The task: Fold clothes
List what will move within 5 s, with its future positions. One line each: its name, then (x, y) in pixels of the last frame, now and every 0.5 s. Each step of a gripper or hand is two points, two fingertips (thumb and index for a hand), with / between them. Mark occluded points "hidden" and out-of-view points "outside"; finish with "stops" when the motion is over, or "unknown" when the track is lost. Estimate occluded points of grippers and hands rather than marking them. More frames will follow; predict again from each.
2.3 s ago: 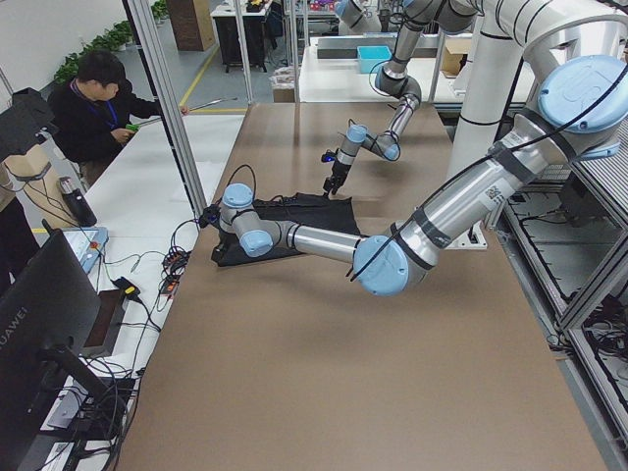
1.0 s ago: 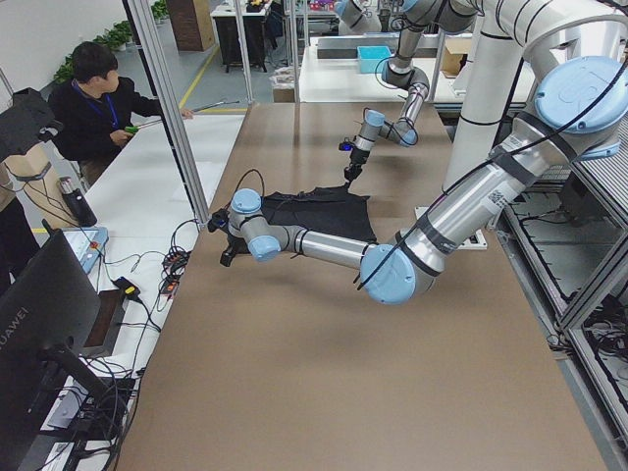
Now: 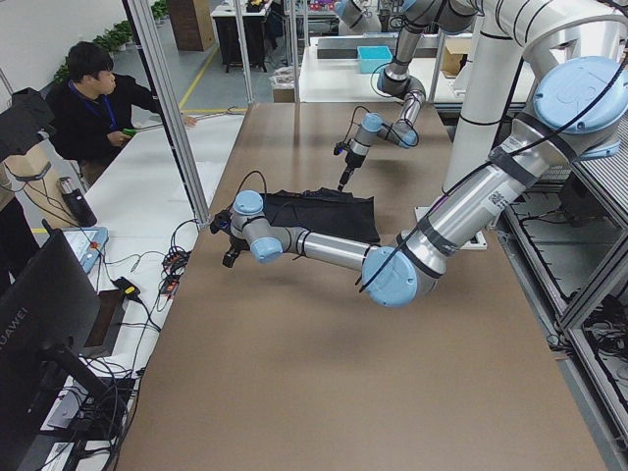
green-handled grabber stick: (182, 120) (182, 120) (182, 120) (182, 120) (182, 120) (182, 120) (178, 121) (172, 121) (168, 121) stops
right gripper: (338, 190)/(341, 192) (330, 196)/(333, 198) (326, 200)/(328, 201) (321, 195)/(324, 195) (328, 194)/(331, 194) (340, 197)/(344, 197) (351, 199)/(356, 199) (361, 201)/(366, 200) (367, 201)/(371, 200) (366, 199)/(369, 198) (366, 195)/(368, 195)
hand on the right: (190, 118)/(197, 121) (190, 118)/(197, 121) (190, 118)/(197, 121) (190, 118)/(197, 121) (190, 118)/(197, 120) (190, 118)/(196, 120) (182, 118)/(189, 120) (168, 118)/(174, 122) (160, 119)/(165, 123) outside outside

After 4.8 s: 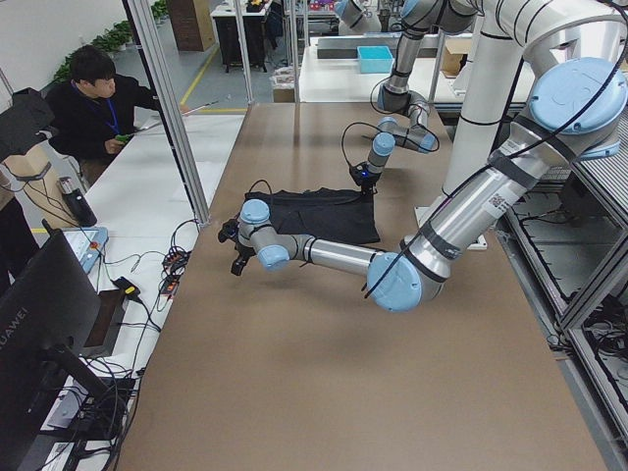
green-handled grabber stick: (166, 121) (166, 119) (166, 120) (161, 139) (160, 154) (160, 165) stops
right gripper: (365, 197)/(368, 197) (366, 193)/(369, 193) (366, 190)/(369, 190) (352, 192)/(356, 192) (344, 194)/(349, 193) (339, 195)/(344, 194) (339, 193)/(343, 193) (338, 191)/(341, 191) (335, 187)/(338, 187) (328, 186)/(332, 186) (318, 189)/(322, 189)
hand on the left: (121, 141)/(125, 145) (120, 143)/(124, 147) (118, 145)/(122, 149) (115, 147)/(119, 152) (113, 147)/(117, 153) (110, 150)/(113, 157) (105, 163)/(106, 169) (102, 172)/(101, 178) stops
hand on the right: outside outside (135, 126)/(129, 134) (135, 129)/(129, 137) (135, 130)/(129, 138) (133, 125)/(126, 132) (125, 105)/(118, 107) (119, 91)/(112, 87) (116, 87)/(113, 79) stops

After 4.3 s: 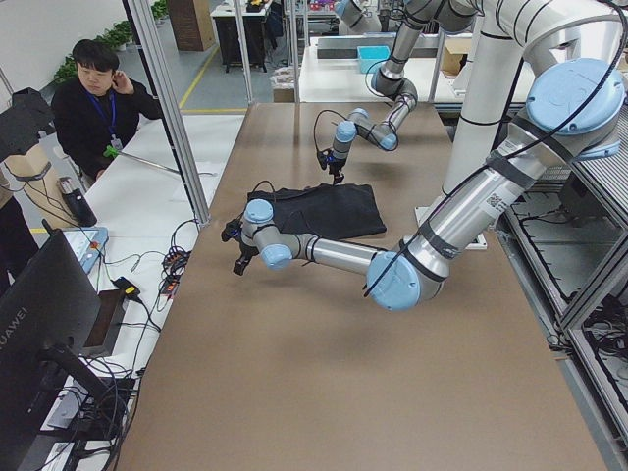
left gripper: (234, 272)/(240, 276) (234, 272)/(240, 276) (234, 272)/(240, 276) (234, 272)/(240, 276) (234, 272)/(240, 276) (250, 267)/(256, 270) (268, 261)/(273, 264) (285, 256)/(290, 258) (302, 251)/(307, 253) (318, 245)/(323, 247) (329, 244)/(333, 246)
right gripper: (333, 184)/(337, 184) (322, 188)/(326, 188) (312, 191)/(316, 191) (302, 193)/(306, 193) (291, 188)/(296, 187) (290, 183)/(294, 183) (289, 178)/(293, 178) stops
hand on the right: (115, 84)/(114, 75) (115, 84)/(114, 75) (115, 84)/(114, 75) (115, 84)/(114, 75) (115, 84)/(114, 75) (117, 104)/(113, 98) (119, 124)/(112, 124) (120, 133)/(112, 135) stops

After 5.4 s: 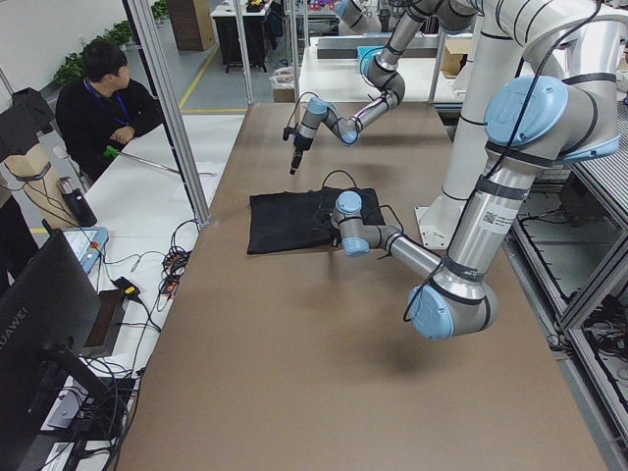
left gripper: (332, 245)/(335, 247) (326, 255)/(329, 256) (325, 258)/(328, 259) (327, 255)/(330, 258) (347, 258)/(352, 261) (369, 262)/(375, 265) (390, 265)/(397, 269) (389, 263)/(397, 267) stops
right gripper: (289, 174)/(293, 175) (290, 174)/(294, 175) (295, 177)/(299, 178) (302, 181)/(306, 182) (311, 184)/(317, 185) (320, 187)/(327, 187) (329, 190)/(338, 189) stops
hand on the right: (118, 134)/(110, 138) (122, 136)/(117, 143) stops

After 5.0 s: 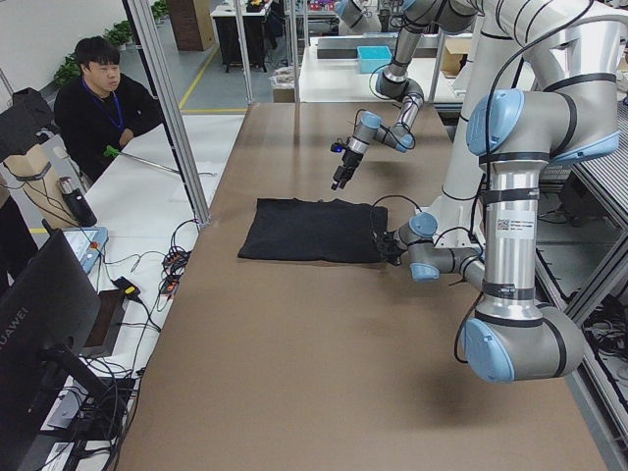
black shirt: (316, 232) (316, 232) (316, 232) (316, 232) (316, 232) (316, 232) (318, 227) (329, 219) (326, 216) (320, 215) (314, 216)
left gripper: (386, 260)/(394, 265) (384, 259)/(392, 264) (383, 258)/(391, 263) (383, 259)/(390, 264) (383, 260)/(390, 264) (383, 260)/(386, 262) (384, 253)/(387, 255) (389, 225)/(392, 227) (361, 207)/(364, 209) (334, 205)/(337, 207) (308, 210)/(310, 212)
right gripper: (332, 188)/(341, 188) (342, 197)/(351, 195) (350, 203)/(359, 201) (351, 205)/(360, 203) (353, 209)/(361, 207) (355, 209)/(358, 209) (357, 199)/(360, 199) (373, 183)/(376, 184) (357, 172)/(360, 173) (343, 172)/(346, 173) (330, 177)/(333, 178)

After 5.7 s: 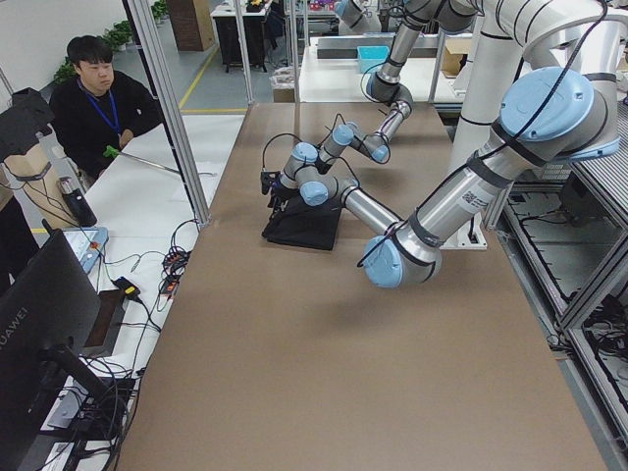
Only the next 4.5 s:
green-handled grabber stick: (159, 165) (159, 165) (159, 165) (159, 165) (159, 165) (159, 165) (159, 165) (156, 166) (146, 169) (145, 163)
left gripper: (270, 217)/(273, 219) (270, 217)/(273, 219) (270, 217)/(273, 219) (269, 217)/(272, 219) (269, 218)/(272, 220) (268, 217)/(272, 220) (265, 216)/(272, 219) (251, 238)/(259, 241) (213, 304)/(219, 307) (221, 392)/(228, 396)
right gripper: (311, 184)/(314, 184) (316, 184)/(320, 185) (317, 183)/(322, 184) (309, 180)/(315, 181) (301, 177)/(307, 178) (295, 173)/(301, 174) (289, 168)/(295, 169) (288, 153)/(294, 153) (296, 116)/(302, 115) (319, 82)/(325, 82)

